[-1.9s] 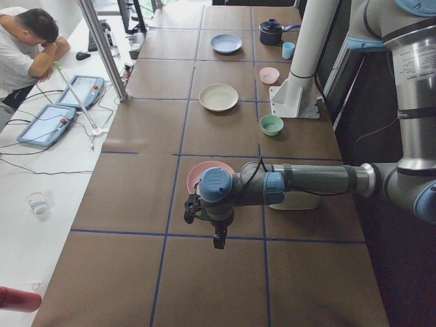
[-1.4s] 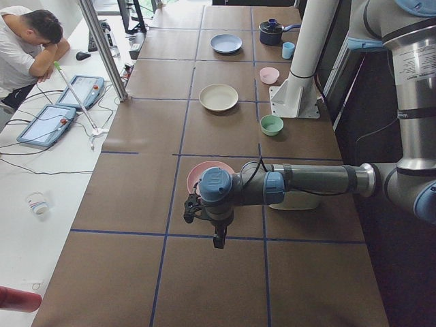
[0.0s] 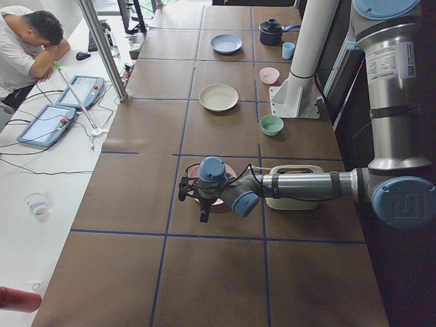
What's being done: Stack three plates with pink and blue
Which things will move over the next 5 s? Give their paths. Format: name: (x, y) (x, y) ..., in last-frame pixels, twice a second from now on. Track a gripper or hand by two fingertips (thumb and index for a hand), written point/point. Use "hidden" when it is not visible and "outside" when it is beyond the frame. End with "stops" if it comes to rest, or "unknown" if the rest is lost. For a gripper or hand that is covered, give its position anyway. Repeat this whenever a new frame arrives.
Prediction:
pink plate: (211, 183) (211, 183) (211, 181) (208, 151) (206, 122) (211, 102) (218, 95) stops
left black gripper: (204, 222)/(204, 218) (207, 216)/(207, 212) (209, 209)/(209, 204) (199, 176)/(199, 172) (189, 142)/(190, 139) (193, 116)/(194, 114) (200, 116)/(200, 113) (195, 139)/(196, 137) (190, 162)/(193, 160) (191, 185)/(194, 182) (195, 208)/(198, 205)
person's right hand: (44, 46)/(48, 42) (44, 46)/(48, 42) (44, 46)/(48, 42) (43, 46)/(47, 41) (43, 46)/(47, 41) (43, 45)/(47, 39) (43, 43)/(46, 37) (43, 42)/(43, 36) stops

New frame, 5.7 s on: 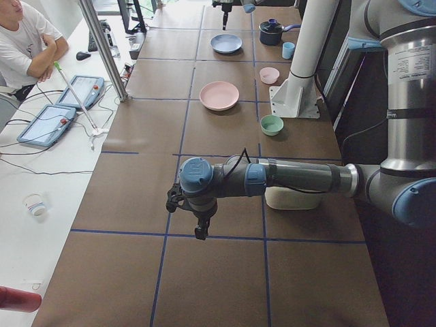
blue plate: (225, 44) (225, 44) (225, 45) (222, 48) (212, 58) (212, 74) (217, 89) (219, 95) stops
left black gripper: (200, 239)/(203, 235) (200, 240)/(204, 236) (201, 240)/(204, 236) (202, 240)/(204, 236) (202, 240)/(204, 236) (202, 240)/(204, 236) (202, 240)/(204, 236) (201, 241)/(204, 237) (200, 242)/(203, 238) (203, 246)/(206, 242) (207, 251)/(209, 246)
right black gripper: (224, 30)/(224, 27) (225, 32)/(225, 30) (225, 35)/(225, 33) (224, 39)/(224, 37) (216, 50)/(216, 48) (217, 64)/(217, 62) (222, 75)/(222, 73) (216, 68)/(216, 65) (204, 49)/(204, 46) outside outside
person's right hand: (44, 41)/(42, 35) (41, 37)/(40, 30) (38, 33)/(37, 25) (36, 30)/(36, 22) (38, 31)/(40, 24) (41, 33)/(44, 26) (45, 35)/(50, 29) (46, 36)/(51, 29) (46, 35)/(50, 29) (43, 38)/(47, 33) (41, 42)/(44, 37)

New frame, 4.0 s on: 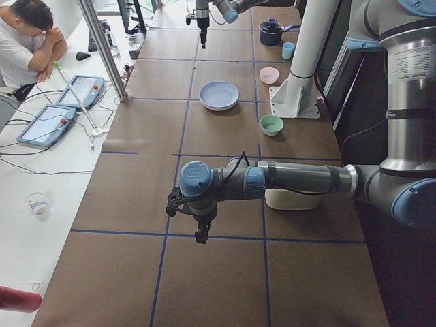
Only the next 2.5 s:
left black gripper: (200, 243)/(203, 238) (204, 247)/(206, 242) (207, 251)/(210, 246) (209, 253)/(212, 248) stops
person's right hand: (46, 35)/(50, 29) (43, 39)/(47, 33) (41, 42)/(44, 37) stops

